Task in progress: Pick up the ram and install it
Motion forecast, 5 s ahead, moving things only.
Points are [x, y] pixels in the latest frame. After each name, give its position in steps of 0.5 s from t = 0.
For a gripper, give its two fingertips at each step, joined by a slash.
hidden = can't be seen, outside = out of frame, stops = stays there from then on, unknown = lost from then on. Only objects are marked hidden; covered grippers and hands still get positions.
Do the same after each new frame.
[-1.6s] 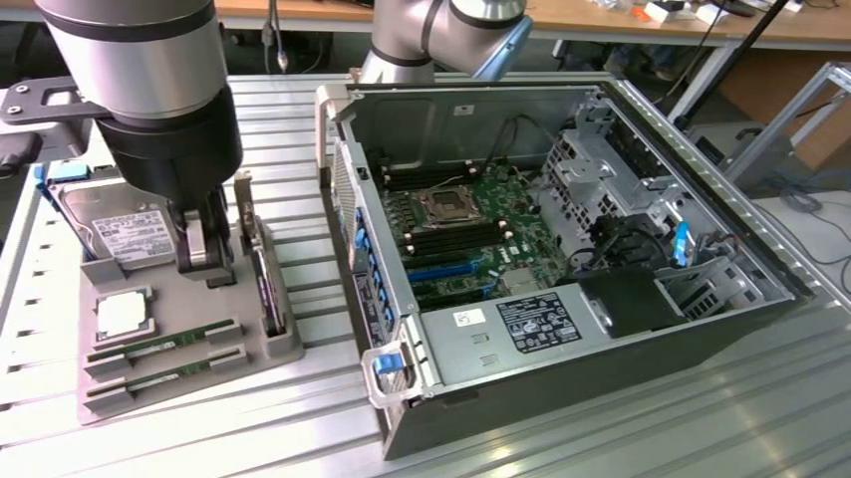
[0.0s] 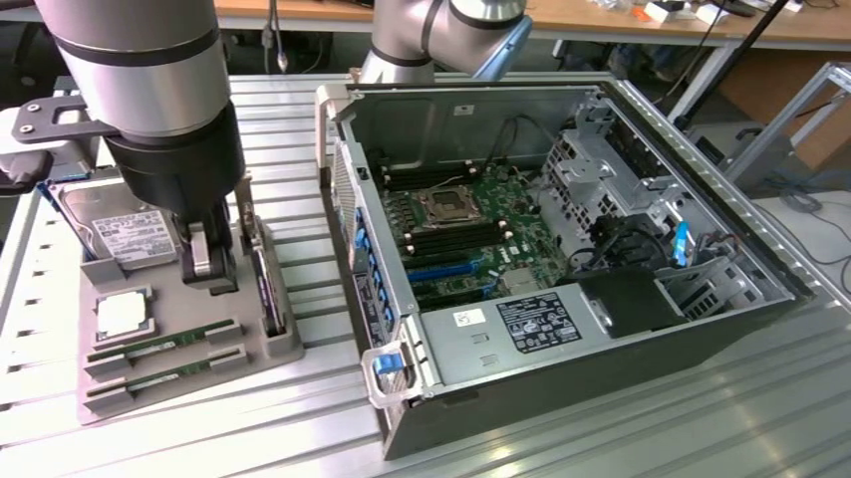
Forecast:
gripper: [222, 271]/[224, 288] [223, 273]/[224, 291] [224, 275]/[225, 293] [224, 278]/[226, 295] [225, 280]/[227, 298] [226, 283]/[227, 301] [227, 286]/[228, 303] [227, 288]/[229, 306] [228, 291]/[230, 308] [225, 295]/[227, 312] [220, 300]/[222, 317]

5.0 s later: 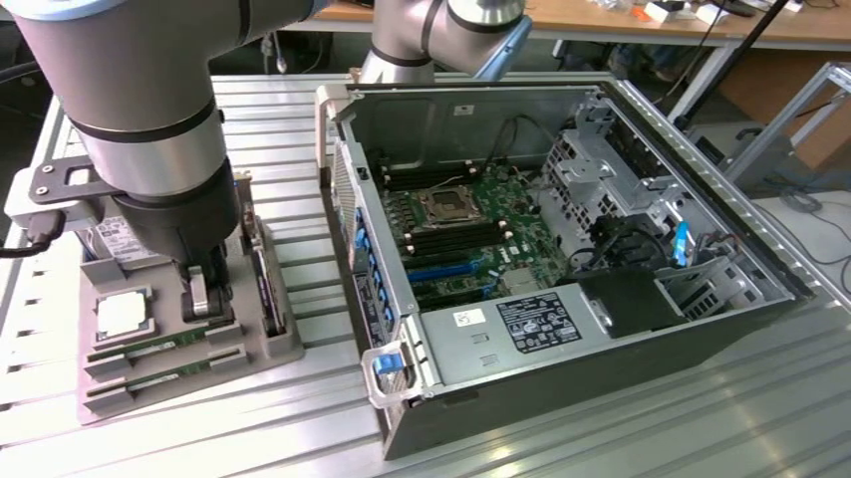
gripper: [220, 300]/[222, 317] [218, 307]/[219, 325] [218, 314]/[219, 332] [219, 324]/[220, 342] [201, 332]/[202, 351] [191, 339]/[192, 358] [177, 350]/[177, 369] [169, 354]/[170, 373] [164, 358]/[165, 376] [164, 361]/[165, 380] [167, 363]/[169, 382]

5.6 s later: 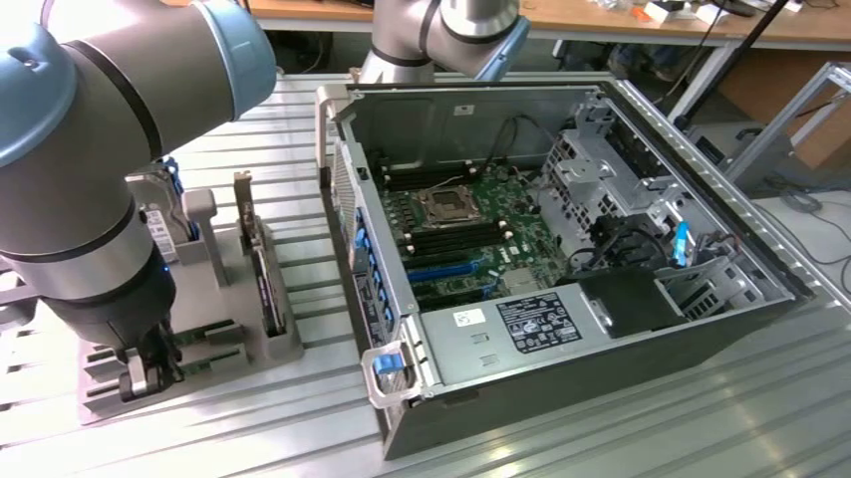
green RAM stick: [165, 376] [165, 376] [165, 376] [164, 374] [162, 371] [160, 369] [158, 366] [155, 362] [153, 359] stops
gripper: [168, 363]/[169, 382] [168, 371]/[169, 374] [168, 372]/[169, 373] [168, 370]/[168, 372] [165, 367]/[166, 369] [163, 364]/[163, 366] [161, 360]/[161, 362] [159, 357]/[159, 359] [157, 355]/[157, 357] [155, 353]/[155, 354] [153, 350]/[154, 351]

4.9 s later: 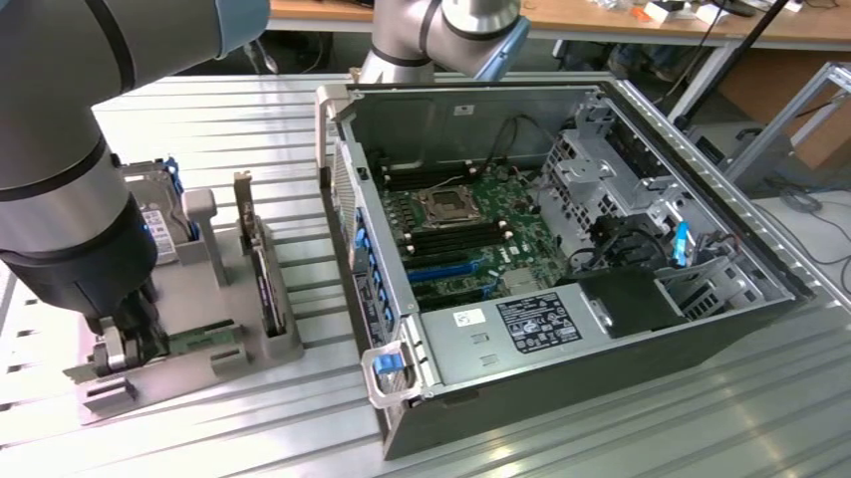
green RAM stick: [150, 355] [148, 352] [146, 349] [143, 346] [142, 345] [141, 343] [139, 342] [138, 341] [137, 340] stops
gripper: [154, 350]/[154, 352] [151, 347]/[152, 349] [149, 343]/[149, 345] [147, 340]/[147, 342] [146, 339]/[146, 341] [145, 338]/[145, 339] [144, 335]/[144, 337] [143, 334]/[143, 336] [141, 332]/[141, 334] stops

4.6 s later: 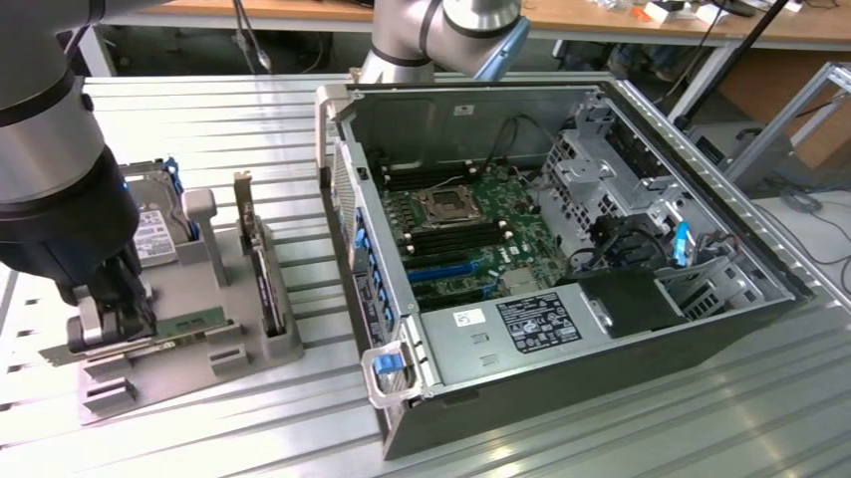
green RAM stick: [134, 337] [132, 334] [129, 331] [126, 328] [123, 323] [121, 319] [118, 317] [115, 313] [111, 308] [108, 304] [104, 299]
gripper: [140, 330]/[140, 332] [138, 327]/[138, 328] [135, 323]/[135, 325] [133, 320]/[133, 322] [130, 316]/[130, 318] [127, 312]/[127, 313] [125, 308]/[125, 310] [123, 305]/[123, 307] [121, 302]/[120, 304] [118, 298]/[118, 300] [114, 291]/[114, 293]

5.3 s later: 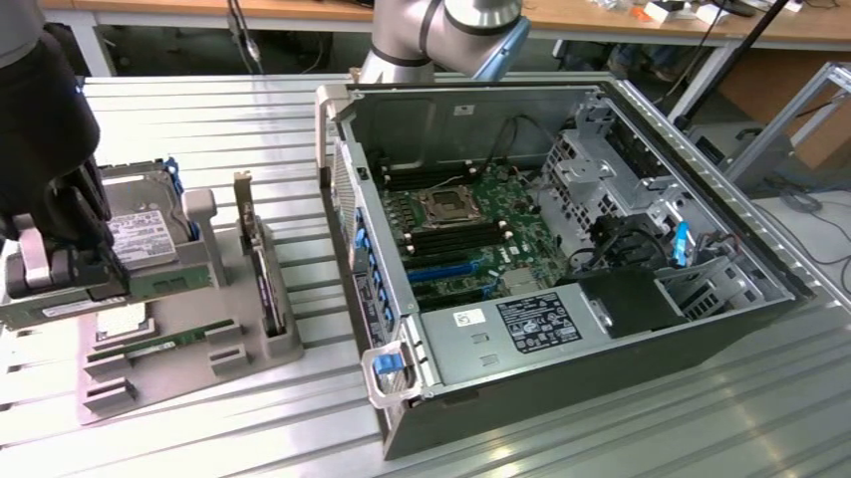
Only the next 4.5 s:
green RAM stick: [102, 296] [98, 292] [93, 287] [89, 281] [85, 277] [81, 272] [77, 268] [72, 263] [68, 258] [64, 253]
gripper: [111, 288]/[111, 290] [108, 283]/[108, 285] [104, 278]/[104, 280] [100, 272]/[100, 274] [97, 267]/[97, 269] [94, 264]/[94, 266] [90, 258]/[90, 260] [87, 253]/[87, 255] [83, 247]/[83, 249] [79, 241]/[79, 243]

